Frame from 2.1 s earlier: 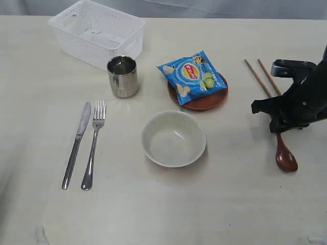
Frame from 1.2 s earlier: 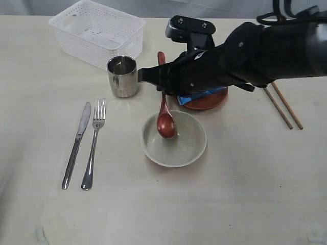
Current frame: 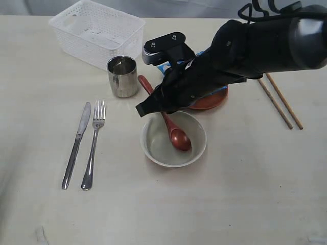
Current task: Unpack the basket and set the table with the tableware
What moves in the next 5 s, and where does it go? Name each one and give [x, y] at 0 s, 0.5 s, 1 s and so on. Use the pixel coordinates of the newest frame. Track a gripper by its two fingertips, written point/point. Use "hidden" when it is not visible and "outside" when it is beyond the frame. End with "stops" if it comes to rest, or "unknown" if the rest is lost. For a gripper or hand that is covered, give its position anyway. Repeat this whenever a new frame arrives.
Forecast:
red-brown wooden spoon: [166, 116] [166, 128] stops
wooden chopstick: [269, 94] [269, 94] [269, 94] [269, 94] [267, 96] [264, 99] [245, 97] [202, 121] [170, 135] stops
robot's right gripper: [155, 107]/[159, 104] [145, 108]/[163, 99] [236, 58]/[258, 58] [258, 88]/[277, 87] [253, 94]/[270, 92] [258, 99]/[261, 99] [238, 94]/[240, 94] [171, 118]/[174, 118] [167, 129]/[170, 129] [164, 129]/[166, 130] [164, 134]/[176, 134]

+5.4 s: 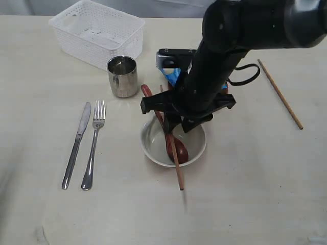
wooden chopstick: [280, 94] [280, 94] [280, 94] [280, 94] [280, 94] [281, 93] [259, 96] [188, 125] [179, 131] [172, 135] [177, 134]
robot's right gripper: [165, 130]/[184, 128] [184, 76]/[204, 74] [283, 50]/[302, 53] [284, 71]/[302, 73] [271, 84]/[286, 85] [274, 90]/[277, 90] [267, 82]/[269, 83] [178, 123]/[180, 124] [176, 123]/[178, 123] [166, 123]/[169, 123] [170, 124]/[172, 124]

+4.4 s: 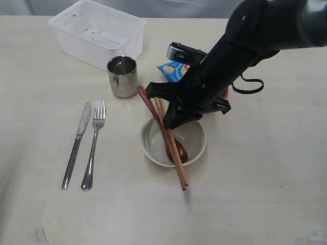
wooden chopstick: [171, 136] [176, 134] [178, 135] [178, 135] [178, 135] [175, 136] stops
robot's right gripper: [165, 125]/[168, 125] [170, 123]/[172, 123] [162, 124]/[180, 125] [177, 114]/[187, 113] [188, 128]/[188, 128] [180, 135]/[180, 135] [176, 125]/[176, 125] [188, 14]/[188, 14] outside outside outside

